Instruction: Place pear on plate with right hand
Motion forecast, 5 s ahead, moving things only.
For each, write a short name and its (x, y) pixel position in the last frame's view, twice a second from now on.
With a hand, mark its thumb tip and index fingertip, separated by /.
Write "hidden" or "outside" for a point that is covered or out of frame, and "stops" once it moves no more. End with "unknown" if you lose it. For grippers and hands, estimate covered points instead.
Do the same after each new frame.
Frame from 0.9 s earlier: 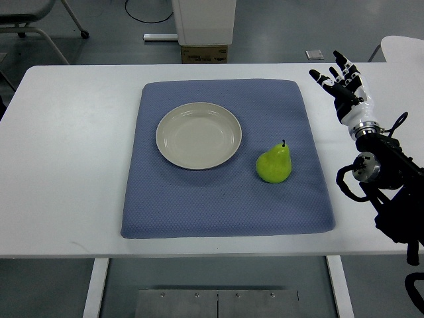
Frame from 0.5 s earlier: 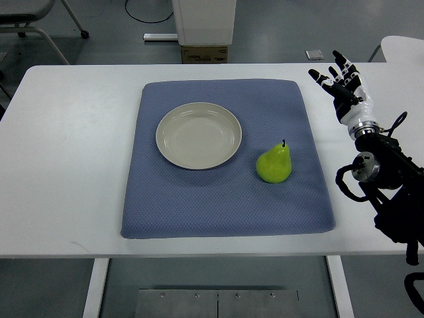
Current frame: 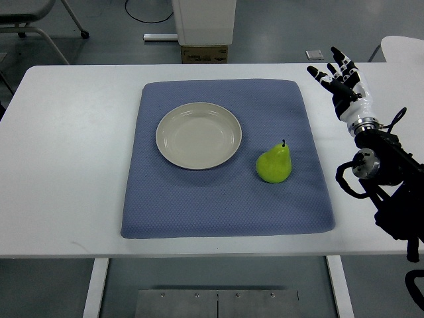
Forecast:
green pear: (274, 165) (274, 165) (274, 165) (274, 165) (274, 165) (274, 165) (274, 164) (273, 161) (270, 160) (247, 147) (208, 134)
right robot hand: (307, 68)/(331, 47) (303, 72)/(327, 50) (308, 77)/(327, 49) (293, 116)/(302, 77) (278, 153)/(278, 105) (275, 170)/(273, 124) (271, 180)/(268, 134) (273, 178)/(272, 135) (270, 177)/(271, 137) (247, 164)/(250, 125) (208, 151)/(212, 109)

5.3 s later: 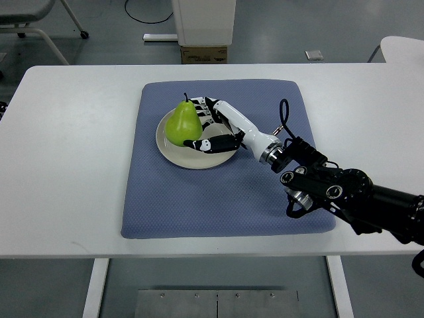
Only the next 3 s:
green pear: (184, 125) (199, 123) (204, 129) (210, 131) stops
right robot hand: (184, 142)/(188, 100) (198, 140)/(202, 99) (202, 146)/(206, 105) (207, 146)/(208, 99) (233, 119)/(240, 75) (273, 100)/(288, 68) (304, 86)/(324, 63)

